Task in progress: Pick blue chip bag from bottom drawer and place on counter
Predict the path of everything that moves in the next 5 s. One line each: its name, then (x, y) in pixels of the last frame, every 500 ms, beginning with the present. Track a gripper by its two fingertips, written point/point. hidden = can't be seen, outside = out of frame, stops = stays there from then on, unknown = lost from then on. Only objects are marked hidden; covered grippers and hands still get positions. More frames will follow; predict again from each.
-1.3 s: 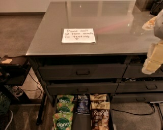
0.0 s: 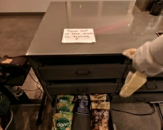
robot gripper: (123, 53)/(122, 96) (115, 63)/(113, 102) (107, 72)/(105, 108) (105, 79)/(104, 112) (103, 86)/(102, 116) (102, 91)/(101, 120) (101, 95)/(100, 122) (99, 97)/(98, 124) (96, 100)/(95, 125) (92, 101)/(92, 125) (89, 99)/(89, 122)

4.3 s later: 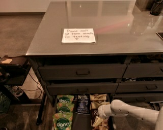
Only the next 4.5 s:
robot gripper: (93, 102)/(93, 126) (90, 99)/(90, 123) (87, 97)/(87, 120) (84, 95)/(84, 116) (84, 95)/(84, 115) (84, 95)/(84, 114) (83, 96)/(83, 113) (81, 98)/(82, 112) (80, 99)/(81, 110) (80, 101)/(80, 110)

